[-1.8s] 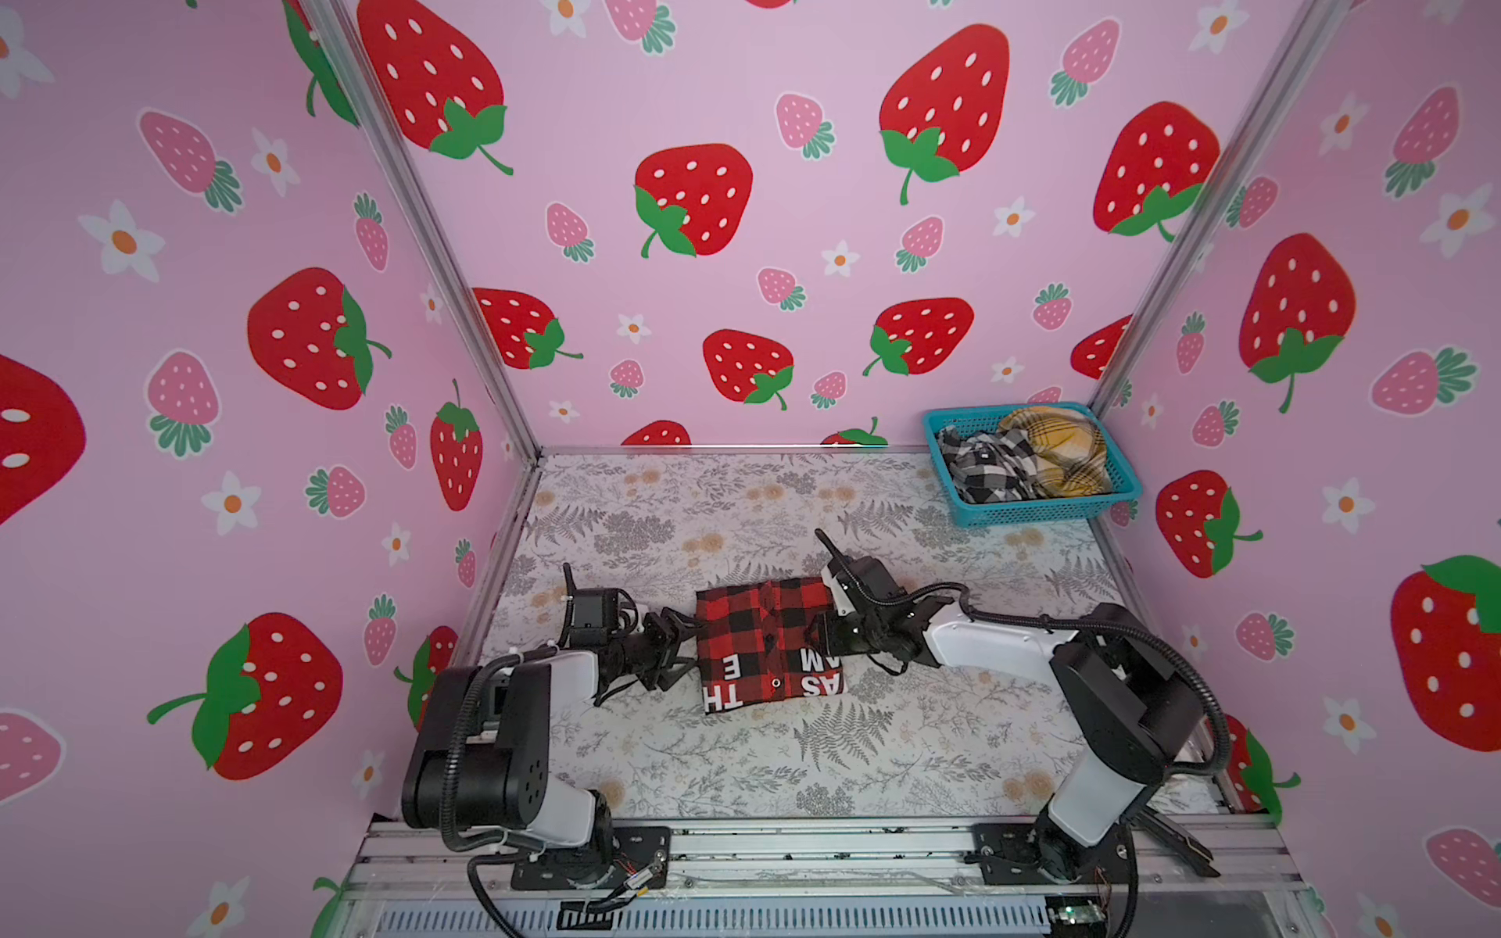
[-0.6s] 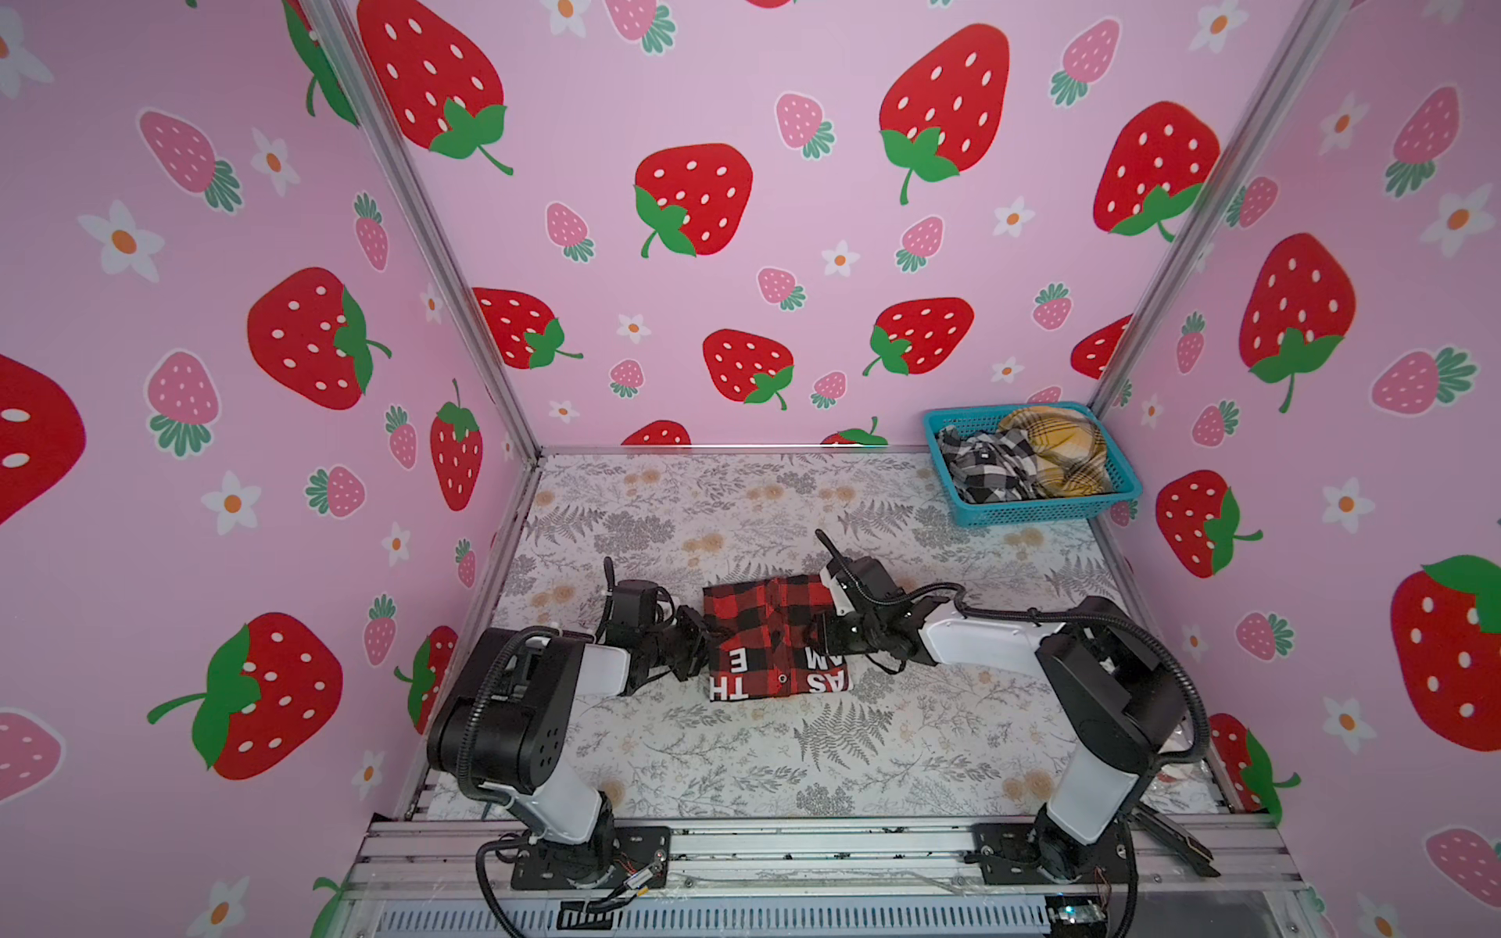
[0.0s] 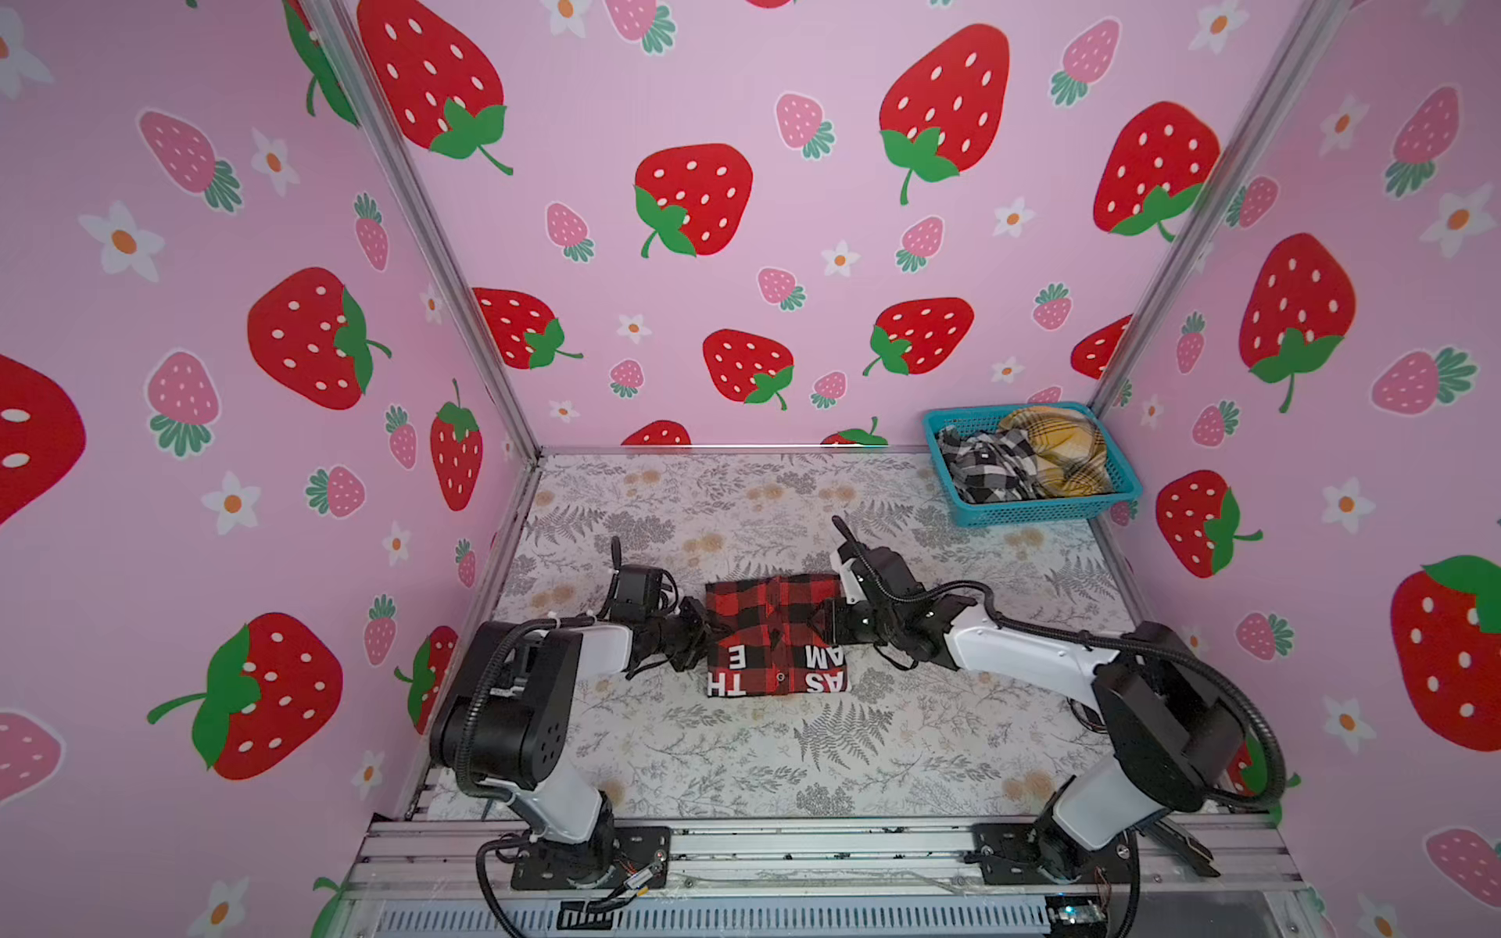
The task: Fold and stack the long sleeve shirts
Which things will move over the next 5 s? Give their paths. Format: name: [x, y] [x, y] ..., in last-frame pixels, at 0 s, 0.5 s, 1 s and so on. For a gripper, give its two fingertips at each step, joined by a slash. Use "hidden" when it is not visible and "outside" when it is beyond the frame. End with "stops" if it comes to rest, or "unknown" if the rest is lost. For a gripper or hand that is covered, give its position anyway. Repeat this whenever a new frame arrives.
red and black plaid shirt: [776, 635] [646, 585] [662, 623] [700, 636] [708, 638] [763, 653] [779, 655] stops
robot's left gripper: [729, 633]/[730, 630] [636, 550]/[639, 549] [671, 579]/[675, 580] [763, 573]/[799, 570] [695, 615]/[695, 615] [744, 631]/[744, 631] [741, 606]/[741, 606] [721, 636]/[721, 636] [719, 625]/[719, 625] [740, 611]/[740, 611] [749, 596]/[752, 593]
robot's right gripper: [806, 622]/[823, 623] [821, 611]/[838, 613] [866, 618]/[883, 623] [889, 615]/[912, 624] [760, 616]/[775, 617] [790, 646]/[801, 647] [819, 618]/[831, 620] [789, 630]/[798, 631] [783, 618]/[794, 618] [770, 653]/[778, 652] [788, 645]/[799, 645]

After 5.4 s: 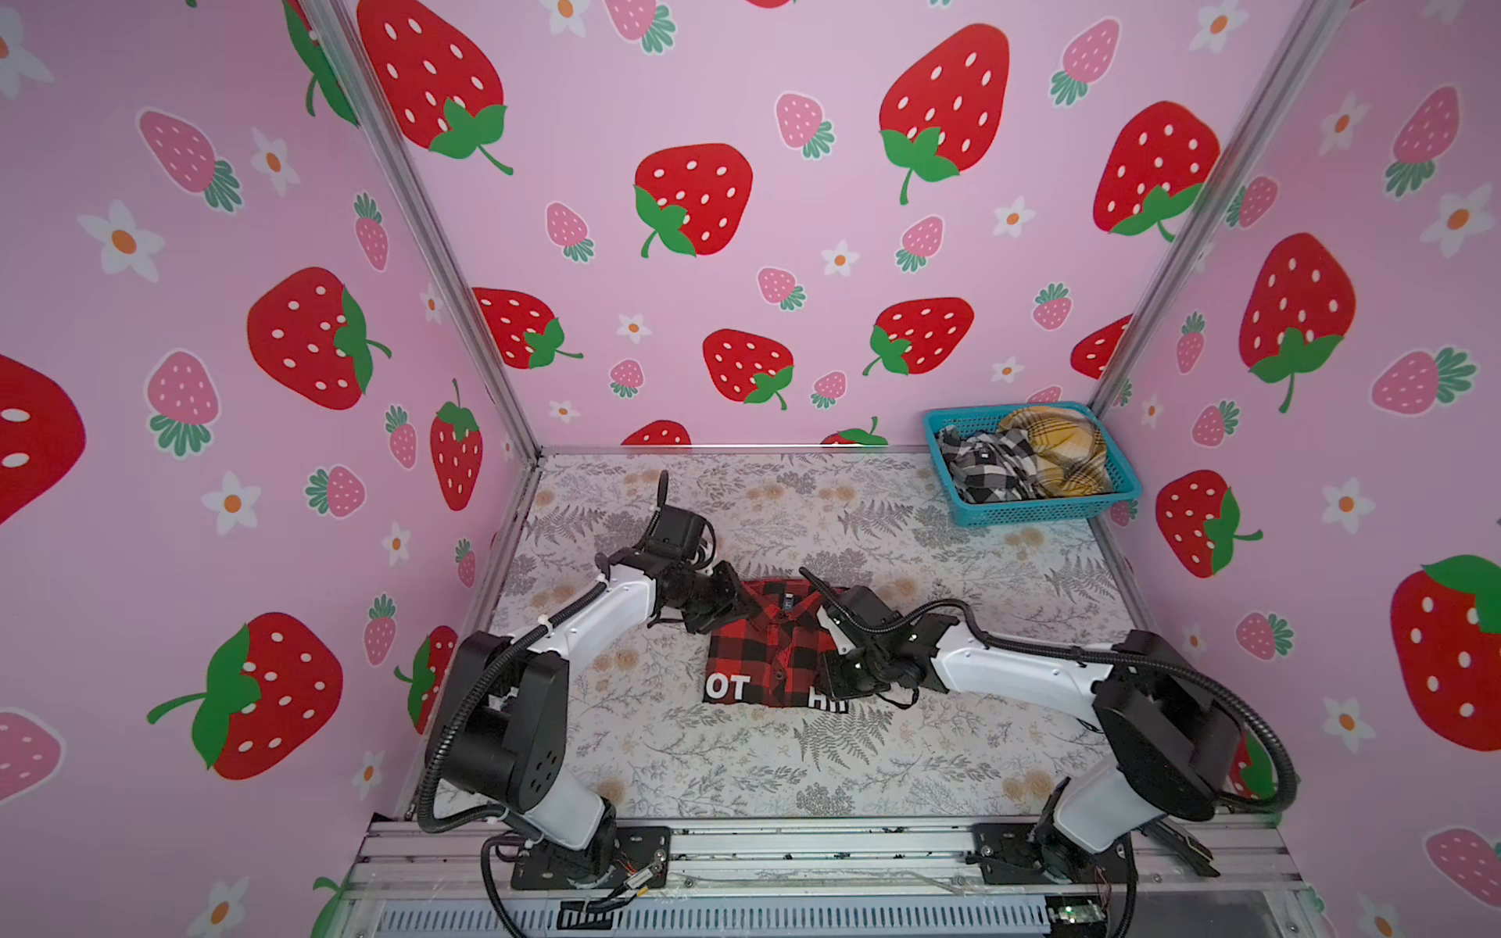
robot's left gripper: [747, 607]/[750, 604] [744, 666]/[744, 666] [786, 665]/[786, 665] [796, 689]/[796, 689] [772, 615]/[785, 611] [657, 632]/[677, 610] [675, 662]/[697, 630] [683, 674]/[703, 639] [707, 656]/[722, 625] [725, 643]/[737, 618] [738, 636]/[741, 630]
robot's right gripper: [815, 687]/[824, 686] [832, 700]/[840, 700] [804, 627]/[813, 627] [804, 634]/[810, 634] [830, 590]/[844, 590] [857, 636]/[873, 638] [840, 643]/[849, 644] [836, 658]/[842, 659] stops

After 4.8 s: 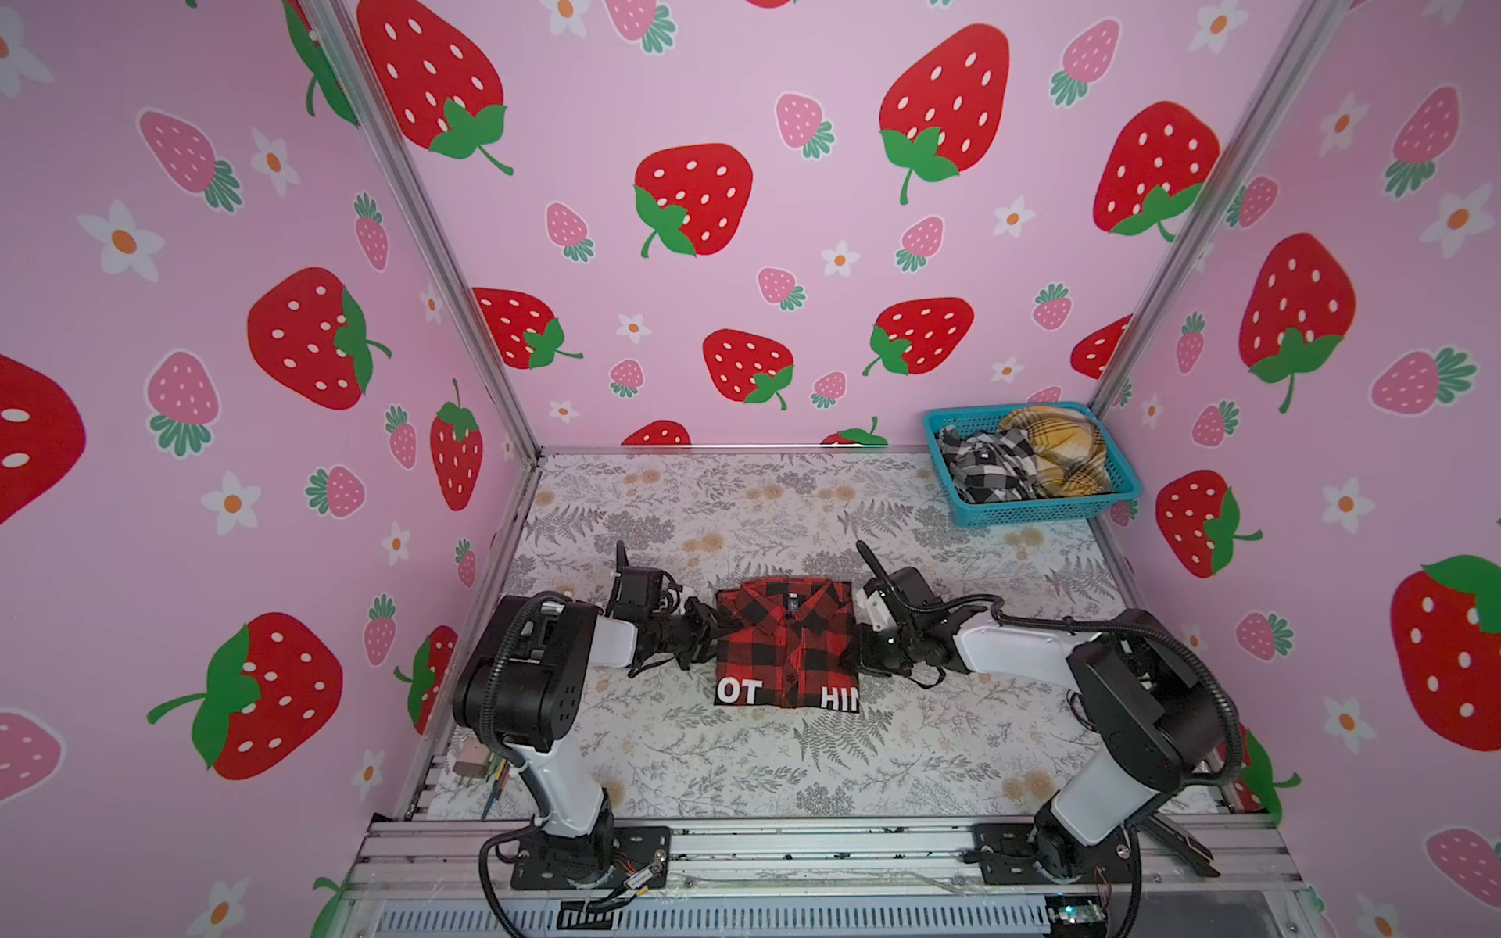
red and black plaid shirt: [786, 643] [786, 640] [713, 619] [621, 579] [577, 557] stops
robot's left gripper: [736, 638]/[741, 626] [740, 627]/[740, 626] [683, 600]/[683, 599] [568, 567]/[569, 566] [536, 539]/[537, 539] [504, 554]/[536, 537] [524, 525]/[546, 509] [577, 574]/[597, 558] [639, 537]/[687, 524] [593, 584]/[648, 573] [591, 590]/[644, 582]
robot's right gripper: [841, 661]/[846, 663] [855, 633]/[860, 634] [878, 634]/[884, 635] [875, 640]/[881, 641] [872, 639]/[877, 639] [870, 644]/[876, 645] [870, 640]/[876, 641] [889, 622]/[900, 624] [990, 524]/[1045, 542] [1065, 600]/[1124, 639] [1019, 586]/[1080, 605]

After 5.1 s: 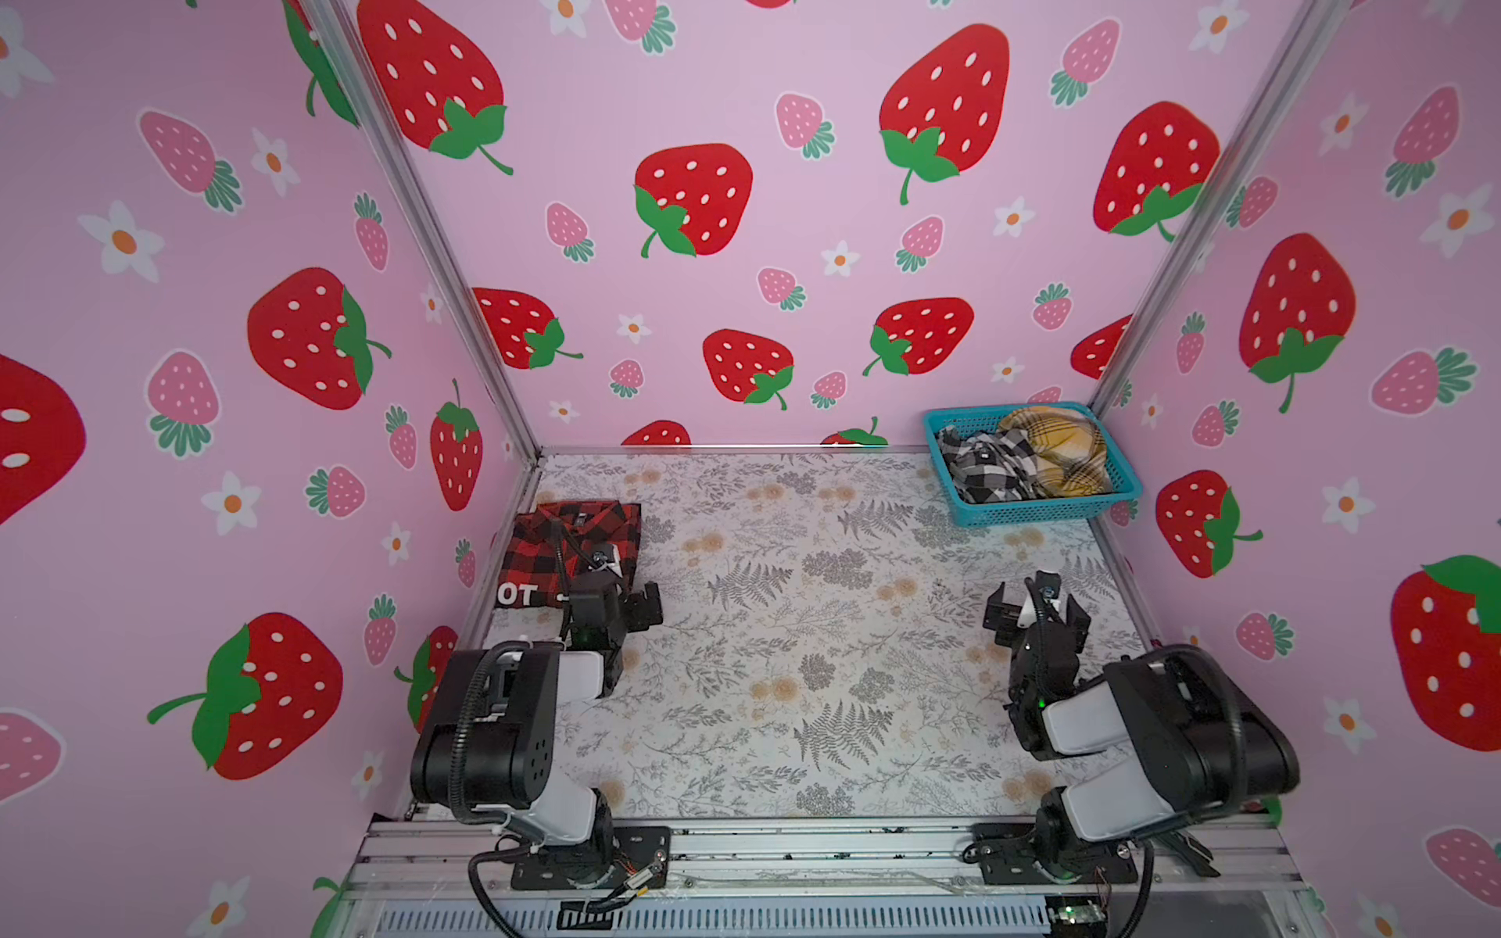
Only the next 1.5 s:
robot's right gripper: [1009, 584]/[1070, 599] [997, 563]/[1056, 572] stops

